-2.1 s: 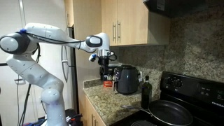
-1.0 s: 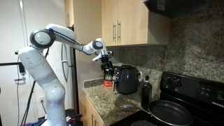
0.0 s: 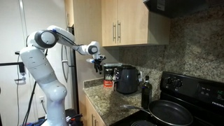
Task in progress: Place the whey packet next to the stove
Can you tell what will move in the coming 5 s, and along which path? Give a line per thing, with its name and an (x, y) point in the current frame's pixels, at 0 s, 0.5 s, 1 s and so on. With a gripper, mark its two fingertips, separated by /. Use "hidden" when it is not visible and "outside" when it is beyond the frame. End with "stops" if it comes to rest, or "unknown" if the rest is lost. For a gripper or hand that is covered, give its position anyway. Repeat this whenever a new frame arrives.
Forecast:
gripper: (101, 74)/(97, 72) (105, 67)/(103, 64) (106, 66)/(105, 62) (107, 66)/(107, 61) (109, 66)/(109, 61) (109, 66)/(109, 61) (109, 65)/(109, 61) (109, 67)/(109, 64) (110, 66)/(109, 62) (109, 67)/(109, 64) (107, 67)/(107, 64)

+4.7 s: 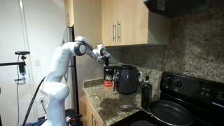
gripper: (109, 67)/(109, 64) (107, 68)/(107, 64) (106, 68)/(107, 65) (106, 68)/(107, 65) (107, 66)/(108, 62) (107, 65)/(108, 61) (107, 65)/(108, 60) (106, 65)/(108, 61) (107, 67)/(109, 63) (111, 71)/(112, 67) (112, 70)/(113, 69)

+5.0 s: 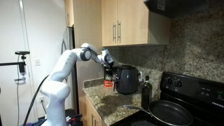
black and red whey packet: (112, 76) (112, 76) (109, 76) (103, 74) (98, 73) (97, 72) (97, 75) (103, 80) (113, 87) (124, 93) (123, 94)
gripper: (112, 70)/(113, 69) (113, 70)/(113, 70) (110, 68)/(110, 68) (104, 66)/(104, 66) (99, 64)/(99, 64) (98, 62)/(98, 62) (99, 62)/(99, 62) (105, 69)/(105, 69) (117, 71)/(117, 71) (123, 76)/(123, 76) (123, 77)/(123, 77)

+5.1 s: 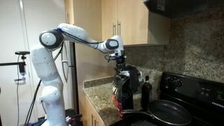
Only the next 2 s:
black and red whey packet: (123, 94) (126, 92) (125, 89) (125, 91) (125, 94)
gripper: (123, 77)/(123, 77) (125, 78)/(125, 78) (126, 76)/(126, 76) (125, 78)/(125, 78) (126, 81)/(126, 81)

